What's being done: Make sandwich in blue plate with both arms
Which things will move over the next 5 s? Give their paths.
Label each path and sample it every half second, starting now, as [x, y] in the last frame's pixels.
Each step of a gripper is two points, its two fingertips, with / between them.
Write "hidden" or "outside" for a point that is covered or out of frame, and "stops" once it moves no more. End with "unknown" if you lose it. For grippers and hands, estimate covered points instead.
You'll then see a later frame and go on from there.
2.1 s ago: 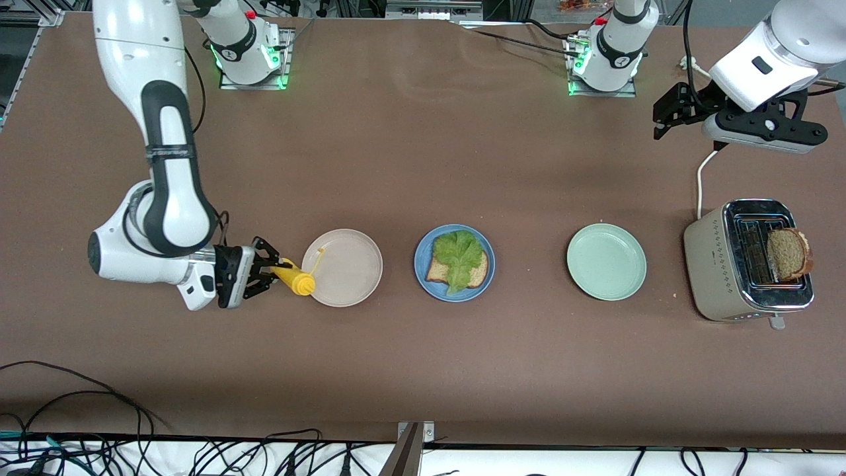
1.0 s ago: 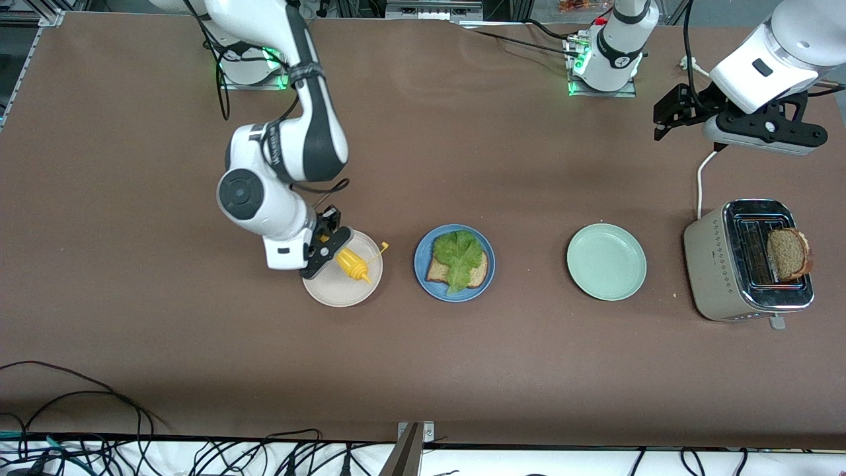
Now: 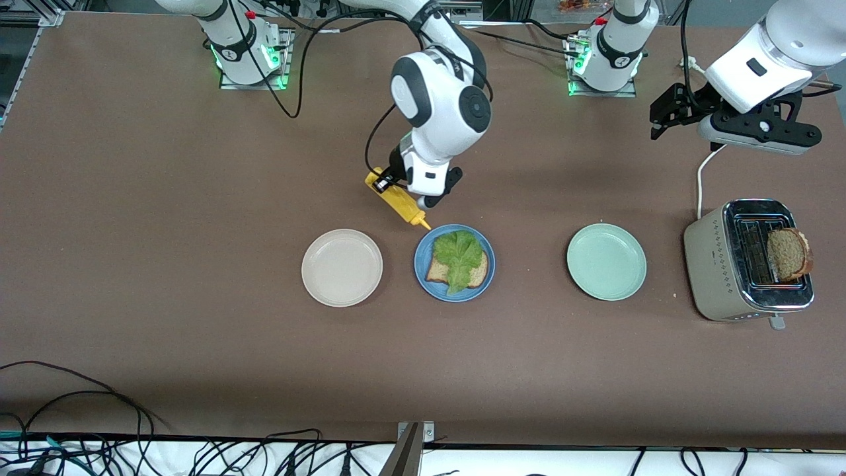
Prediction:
yellow mustard bottle: [397, 200] [404, 204] [405, 208] [407, 218] [370, 247] [318, 257] [268, 259] [243, 266] [253, 268] [262, 267] [268, 266]
robot's left gripper: [655, 134]/[710, 145] [654, 134]/[709, 145] [654, 134]/[709, 145] [654, 134]/[709, 145] [654, 134]/[708, 145] [653, 135]/[708, 146] [674, 156]/[726, 162] [714, 189]/[771, 190] [768, 224]/[822, 232] [778, 241]/[825, 250] [781, 242]/[820, 249]
robot's right gripper: [374, 188]/[380, 182] [383, 194]/[388, 189] [382, 199]/[387, 194] [388, 208]/[393, 202] [339, 234]/[347, 226] [285, 243]/[290, 233] [247, 251]/[249, 240] [240, 266]/[239, 256] [261, 276]/[260, 266] [274, 275]/[273, 266] [278, 275]/[277, 266]

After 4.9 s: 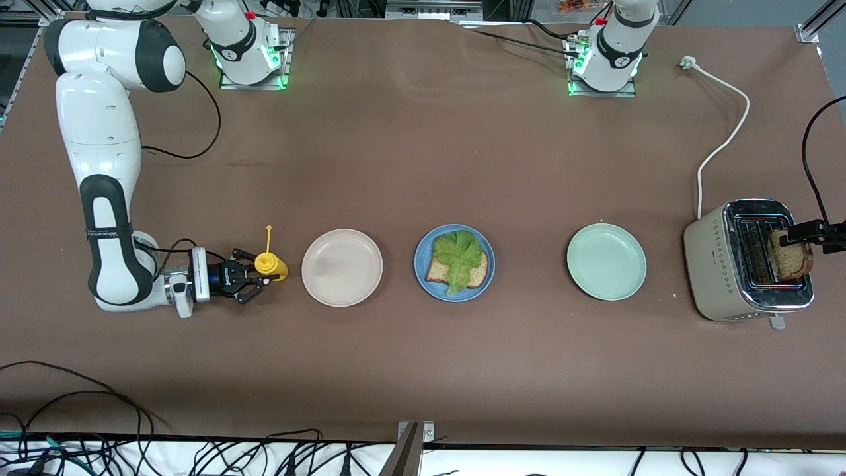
toasted bread slice: [788, 254] [789, 254] [792, 255] [796, 247] [755, 230] [635, 222] [510, 215] [461, 234] [448, 245] [449, 253] [451, 259]
robot's left gripper: [783, 242]/[823, 249] [781, 250]/[795, 252] [793, 252]/[799, 253] [817, 240]/[822, 241] [774, 219]/[779, 221] [643, 207]/[647, 209] [520, 209]/[524, 211] [473, 231]/[475, 233] [463, 244]/[465, 246] [463, 250]/[468, 256] [492, 259]/[511, 279]
robot's right gripper: [279, 275]/[277, 266] [267, 285]/[265, 265] [219, 299]/[218, 264] [179, 293]/[183, 256] [148, 274]/[165, 242] [139, 249]/[171, 227] [139, 222]/[181, 212] [109, 193]/[159, 188] [84, 188]/[137, 184] [73, 187]/[127, 184] [65, 188]/[119, 186]

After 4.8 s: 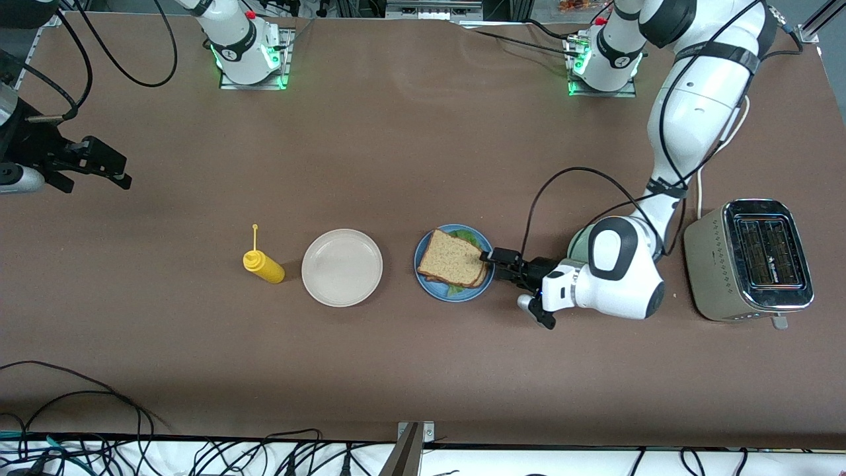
robot's left gripper: [480, 256]/[494, 271] [527, 262]/[550, 289] [573, 227]/[608, 257] [625, 168]/[676, 190] [656, 171]/[708, 187] [688, 157]/[741, 169] [683, 152]/[737, 162] [686, 140]/[741, 150] [693, 138]/[748, 148] [692, 137]/[747, 147] [701, 134]/[759, 144]
robot's right gripper: [72, 188]/[126, 185] [50, 187]/[103, 187] [50, 187]/[104, 187] [49, 187]/[102, 187] stops

